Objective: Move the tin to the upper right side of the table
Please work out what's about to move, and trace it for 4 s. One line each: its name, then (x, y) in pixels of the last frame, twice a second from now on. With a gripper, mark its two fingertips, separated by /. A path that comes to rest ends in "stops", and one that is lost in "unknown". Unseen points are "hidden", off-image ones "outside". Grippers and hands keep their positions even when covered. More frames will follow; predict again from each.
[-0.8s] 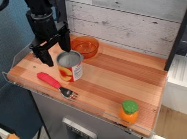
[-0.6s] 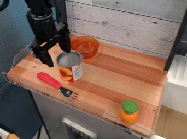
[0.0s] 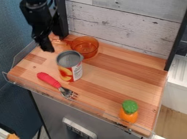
peach tin can: (70, 66) (70, 66) (70, 66) (70, 66) (76, 68) (92, 70) (118, 70) (141, 70) (145, 69)
black robot gripper: (51, 51)/(60, 35) (46, 49)/(53, 34) (45, 57)/(51, 43) (47, 70)/(52, 56) (58, 75)/(62, 60) (76, 78)/(79, 62) (102, 78)/(104, 63) (126, 78)/(126, 62) (130, 75)/(131, 60)

